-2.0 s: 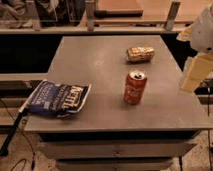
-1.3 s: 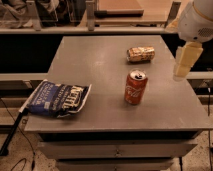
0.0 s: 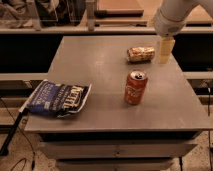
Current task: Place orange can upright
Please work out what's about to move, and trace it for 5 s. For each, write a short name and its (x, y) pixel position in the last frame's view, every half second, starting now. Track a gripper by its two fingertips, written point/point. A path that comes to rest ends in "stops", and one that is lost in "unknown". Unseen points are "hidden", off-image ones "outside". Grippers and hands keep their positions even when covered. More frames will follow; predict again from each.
orange can: (140, 54) (140, 54) (140, 54) (140, 54) (140, 54) (140, 54) (141, 55) (141, 55) (142, 55) (142, 53) (143, 49)
robot gripper: (162, 64)/(148, 24) (156, 64)/(143, 27) (152, 65)/(139, 30) (147, 66)/(137, 32) (143, 67)/(134, 34) (141, 68)/(133, 36) (139, 68)/(133, 40) (137, 66)/(134, 45) (137, 64)/(134, 46) (137, 63)/(134, 44) (138, 58)/(134, 40)

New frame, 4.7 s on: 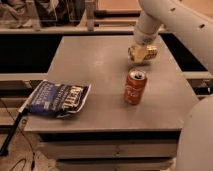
orange can: (142, 53) (144, 47) (146, 41) (147, 39) (150, 39) (151, 42) (152, 46) (151, 48) (150, 49) (149, 50) (149, 51)
robot gripper: (137, 62)/(134, 44) (138, 56)/(135, 38) (139, 50)/(136, 33) (139, 46)/(137, 30) (141, 43)/(138, 30) (142, 44)/(140, 31) (143, 46)/(142, 34) (144, 47)/(144, 36) (145, 48)/(145, 38) (145, 48)/(145, 38) (144, 50)/(145, 40)

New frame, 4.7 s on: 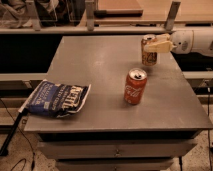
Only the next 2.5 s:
orange can: (149, 50) (148, 52) (148, 53) stops
robot gripper: (145, 48)/(145, 39) (144, 50)/(145, 40) (143, 51)/(144, 41) (143, 51)/(144, 42) (142, 52)/(143, 42) (146, 59)/(149, 40)

